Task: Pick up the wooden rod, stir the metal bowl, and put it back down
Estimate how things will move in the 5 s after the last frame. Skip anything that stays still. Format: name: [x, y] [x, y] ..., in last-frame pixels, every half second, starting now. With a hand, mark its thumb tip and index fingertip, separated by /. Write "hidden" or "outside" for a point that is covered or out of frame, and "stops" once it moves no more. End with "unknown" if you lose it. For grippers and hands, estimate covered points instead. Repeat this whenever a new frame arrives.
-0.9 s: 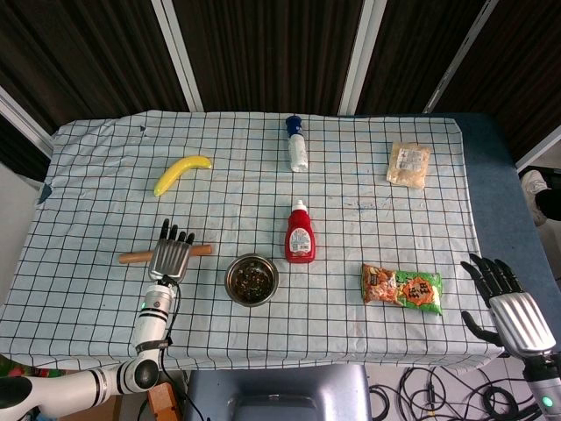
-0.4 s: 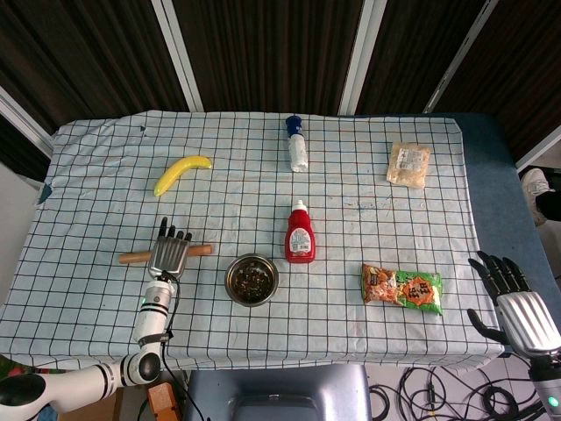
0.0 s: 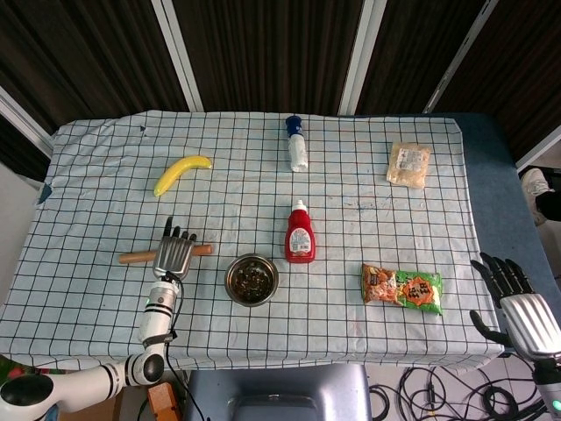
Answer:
wooden rod: [166, 254] [168, 252] [179, 240] [184, 245] [180, 247] [183, 245] [187, 241] [188, 240] [185, 236] [231, 246] [242, 261]
left robot hand: [187, 258]/[194, 235] [189, 259]/[195, 238] [192, 243]/[192, 227] [178, 246]/[182, 233] [172, 245]/[176, 235] [187, 242]/[191, 233] [197, 232]/[198, 240] [197, 232]/[197, 243] [194, 238]/[194, 234] [241, 248]/[241, 239] [254, 264]/[254, 253]
right robot hand: [472, 311]/[471, 261] [474, 312]/[474, 261] [471, 314]/[470, 264] [467, 316]/[465, 266] [466, 317]/[464, 267] [468, 316]/[467, 265] [475, 314]/[474, 263] [475, 314]/[475, 263] [472, 315]/[470, 264] [481, 315]/[481, 262] [484, 316]/[485, 263]

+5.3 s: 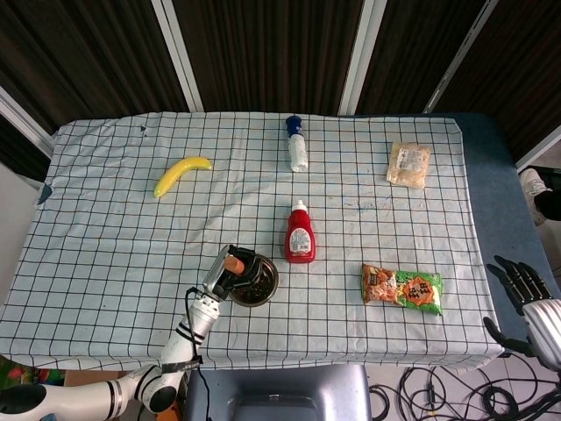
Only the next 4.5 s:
wooden rod: [241, 270] [245, 274] [245, 269] [243, 264] [207, 251] [162, 250] [161, 259] [167, 266] [172, 260] [179, 251]
left robot hand: [255, 274]/[256, 263] [256, 278]/[257, 268] [260, 269]/[259, 259] [258, 264]/[256, 254] [223, 251]/[218, 240] [185, 257]/[185, 245] [188, 271]/[189, 239] [194, 279]/[197, 237] [188, 282]/[194, 244] [178, 285]/[185, 242]
right robot hand: [486, 318]/[486, 264] [489, 318]/[492, 264] [495, 316]/[502, 261] [497, 315]/[504, 262] [489, 317]/[494, 263] [482, 318]/[482, 265] stops

